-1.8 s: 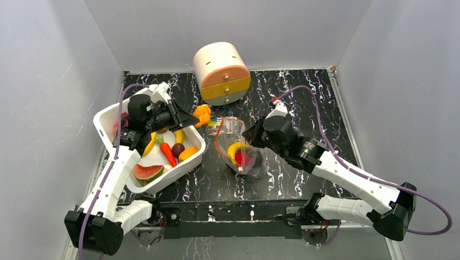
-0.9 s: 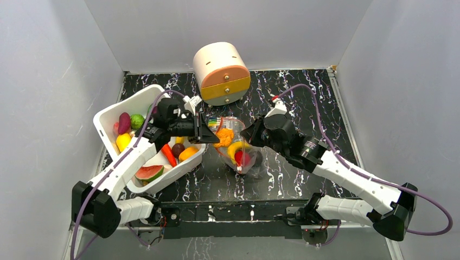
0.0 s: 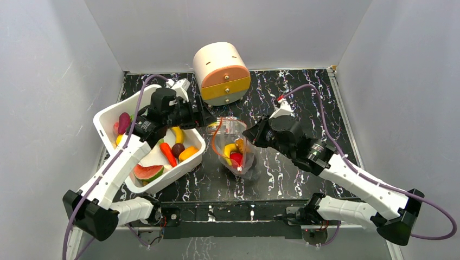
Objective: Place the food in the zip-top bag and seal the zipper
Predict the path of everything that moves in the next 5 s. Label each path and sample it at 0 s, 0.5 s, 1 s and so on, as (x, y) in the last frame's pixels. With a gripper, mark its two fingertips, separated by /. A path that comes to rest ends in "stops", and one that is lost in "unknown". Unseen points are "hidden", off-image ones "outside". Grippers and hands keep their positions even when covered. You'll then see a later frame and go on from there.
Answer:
clear zip-top bag with orange zipper: (235, 147) (241, 148) (244, 149) (243, 151) (242, 149) stops
lumpy orange toy food: (241, 145) (248, 147) (251, 148) (248, 147) (247, 145) (248, 145) (250, 146) stops
purple sweet potato: (124, 123) (124, 123) (124, 123) (124, 123) hidden hidden hidden hidden hidden (152, 107) (179, 112)
small yellow banana: (229, 152) (236, 152) (239, 153) (237, 154) (237, 153) (238, 153) (239, 153) stops
red toy fruit: (236, 159) (243, 160) (246, 161) (245, 160) (244, 159) (245, 159) stops
robot's left gripper: (202, 121)/(216, 120) (173, 115)/(192, 111) (142, 111)/(159, 106) (127, 111)/(142, 109) (122, 117)/(135, 117) (117, 120)/(129, 120) (118, 126)/(130, 125) (123, 126)/(132, 125) (126, 118)/(136, 115) (150, 113)/(159, 110) (182, 112)/(188, 112)
robot's right gripper: (244, 132)/(244, 132) (250, 134)/(250, 134) (253, 136)/(253, 136) (252, 135)/(252, 135) (251, 131)/(251, 131) stops

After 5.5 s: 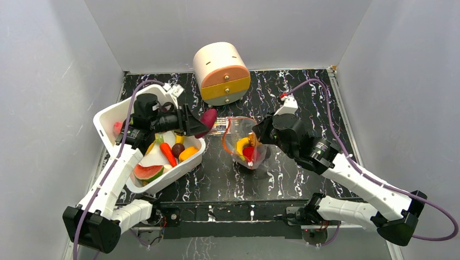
purple sweet potato: (206, 123) (219, 131) (228, 138) (234, 141) (238, 144) (241, 145) (242, 145) (243, 144) stops
small yellow banana: (242, 147) (237, 146) (232, 148) (230, 151) (232, 154) (235, 155) (236, 155) (237, 154) stops
red toy fruit: (249, 153) (245, 151) (241, 153) (240, 157) (241, 158) (244, 159) (245, 159) (246, 159) stops
robot's left gripper: (204, 127)/(209, 129) (220, 136)/(224, 137) (226, 141)/(232, 142) (223, 138)/(232, 139) (206, 120)/(219, 122) (173, 114)/(189, 112) (151, 121)/(163, 115) (154, 127)/(164, 122) (155, 127)/(164, 122) (159, 130)/(166, 125) (156, 127)/(164, 122)
robot's right gripper: (254, 127)/(254, 127) (251, 123)/(251, 123) (243, 125)/(243, 125) (242, 128)/(242, 128) (247, 132)/(247, 132) (250, 132)/(250, 132) (251, 133)/(251, 133) (253, 133)/(253, 133) (252, 133)/(252, 133) (253, 133)/(253, 133) (257, 133)/(257, 133)

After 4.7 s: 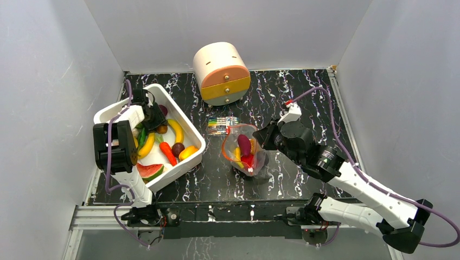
brown oval toy fruit: (161, 127) (158, 122) (158, 115) (165, 110) (189, 112) (206, 119) (221, 128) (235, 137) (247, 145) (259, 153) (261, 155)
robot's left gripper: (159, 130)/(166, 126) (154, 123)/(162, 119) (155, 115)/(163, 111) (164, 109)/(171, 105) (191, 112)/(196, 110) (217, 127)/(223, 126) (234, 136)/(239, 135) (236, 139)/(243, 138) (233, 137)/(242, 136) (211, 123)/(223, 124) (173, 115)/(186, 114)

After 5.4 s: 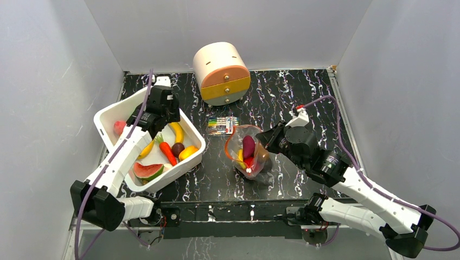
clear zip-top bag with orange zipper: (249, 153) (249, 153) (249, 153) (249, 154) (250, 154) (250, 154) (249, 154) (248, 154) (246, 154) (240, 153) (235, 152)
lumpy orange toy food: (258, 151) (258, 151) (258, 151) (259, 151) (259, 152) (259, 152) (259, 152) (258, 152) (256, 152) (251, 151) (247, 150)
purple sweet potato: (249, 147) (249, 147) (249, 147) (249, 148) (249, 148) (249, 149) (249, 149) (248, 149) (246, 149) (239, 149) (234, 149)
brown oval toy fruit: (262, 156) (262, 156) (262, 156) (262, 156) (262, 157) (262, 157) (262, 157) (261, 157) (259, 156) (253, 156) (248, 155)
long green chili pepper: hidden hidden hidden hidden hidden hidden (148, 110) (155, 99) (169, 94) (184, 95) (208, 106)
small yellow banana: (242, 158) (242, 158) (242, 158) (242, 159) (242, 159) (242, 160) (242, 160) (241, 160) (239, 160) (233, 159) (228, 158)
red toy fruit: (249, 163) (249, 163) (249, 163) (250, 164) (250, 164) (250, 165) (250, 165) (249, 165) (247, 164) (242, 164) (237, 163)
robot's left gripper: (160, 114)/(173, 114) (143, 114)/(155, 116) (142, 120)/(150, 122) (142, 124)/(149, 127) (144, 127)/(148, 129) (143, 124)/(146, 125) (142, 114)/(145, 114) (151, 106)/(154, 105) (167, 93)/(170, 93) (181, 96)/(183, 97) (204, 103)/(206, 104)
robot's right gripper: (258, 135)/(258, 135) (257, 136)/(257, 136) (257, 136)/(257, 136) (259, 137)/(259, 137) (260, 136)/(260, 136) (259, 138)/(259, 138) (257, 139)/(257, 139) (256, 139)/(256, 139) (253, 138)/(253, 138) (251, 137)/(251, 137) (244, 135)/(244, 135)

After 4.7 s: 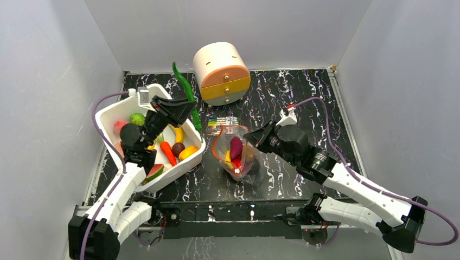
lumpy orange toy food: (248, 150) (246, 149) (244, 150) (244, 150) (245, 150) (245, 150) (248, 151) (250, 152) (247, 147) (239, 136) (239, 136)
brown oval toy fruit: (249, 156) (247, 155) (246, 155) (246, 155) (246, 155) (247, 155) (250, 155) (254, 156) (251, 151) (244, 142) (243, 142)
long green chili pepper: (190, 97) (218, 111) (230, 125) (232, 136) (232, 142) (232, 142) (233, 142) (235, 148) (234, 146) (233, 138) (231, 137)
small yellow banana: (229, 158) (227, 159) (226, 158) (226, 159) (227, 159) (227, 160) (233, 165) (238, 169) (237, 165) (231, 156) (228, 154)
red toy fruit: (238, 163) (236, 163) (234, 162) (235, 163) (236, 164) (239, 165) (245, 167) (251, 170) (249, 165) (241, 155) (238, 155)
robot's left gripper: (194, 100)/(196, 101) (224, 113)/(225, 114) (234, 127)/(236, 129) (232, 130)/(236, 135) (230, 132)/(236, 136) (234, 130)/(235, 130) (231, 126)/(231, 127) (233, 134)/(234, 135) (229, 126)/(230, 127) (231, 127)/(232, 128) (228, 125)/(229, 126)
robot's right gripper: (245, 135)/(245, 135) (242, 135)/(242, 135) (241, 134)/(241, 134) (241, 134)/(241, 134) (241, 134)/(241, 134) (241, 134)/(241, 134) (241, 133)/(241, 133) (241, 131)/(241, 131) (242, 126)/(242, 126) stops

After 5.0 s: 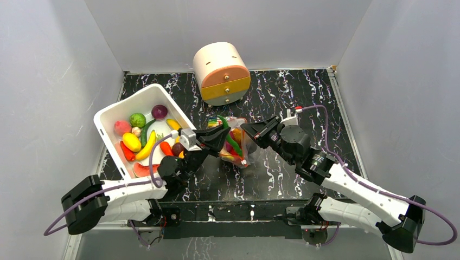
clear zip-top bag with orange zipper: (236, 144) (239, 151) (235, 149) (237, 149) (242, 150) (245, 151) (247, 150) (248, 150) (249, 142) stops
lumpy orange toy food: (238, 135) (246, 143) (242, 146) (244, 147) (249, 147) (254, 148) (255, 149) (256, 149) (250, 148) (255, 144) (256, 145)
purple sweet potato: (231, 142) (232, 149) (231, 149) (233, 147) (238, 146) (242, 146) (244, 146) (246, 145) (241, 150) (246, 141) (246, 141)
brown oval toy fruit: (243, 141) (248, 148) (245, 150) (246, 150) (251, 151) (255, 153) (257, 154) (259, 154) hidden hidden hidden
long green chili pepper: (231, 137) (232, 137) (235, 146) (237, 152) (239, 153) (240, 154) (242, 155) (244, 156) (257, 149) (256, 149) (252, 153)
small yellow banana: (228, 154) (229, 161) hidden hidden (232, 157) (235, 157) (237, 155) (238, 154) (242, 151) stops
red toy fruit: (238, 154) (239, 163) (233, 164) (234, 164) (238, 165) (242, 166) (243, 167) (245, 167) (240, 161) (247, 159) (247, 159)
robot's left gripper: (229, 126)/(230, 127) (232, 125)/(233, 126) (233, 136)/(234, 137) (230, 138)/(231, 138) (223, 129)/(233, 132) (210, 136)/(220, 139) (215, 146)/(225, 148) (227, 147)/(233, 149) (238, 144)/(238, 144) (245, 144)/(245, 144) (240, 148)/(240, 148)
robot's right gripper: (243, 125)/(243, 125) (243, 130)/(243, 130) (243, 128)/(243, 128) (243, 127)/(243, 127) (245, 127)/(245, 127) (250, 129)/(250, 129) (254, 130)/(254, 130) (255, 130)/(255, 130) (259, 129)/(259, 129) (265, 126)/(265, 126) (267, 126)/(267, 126)

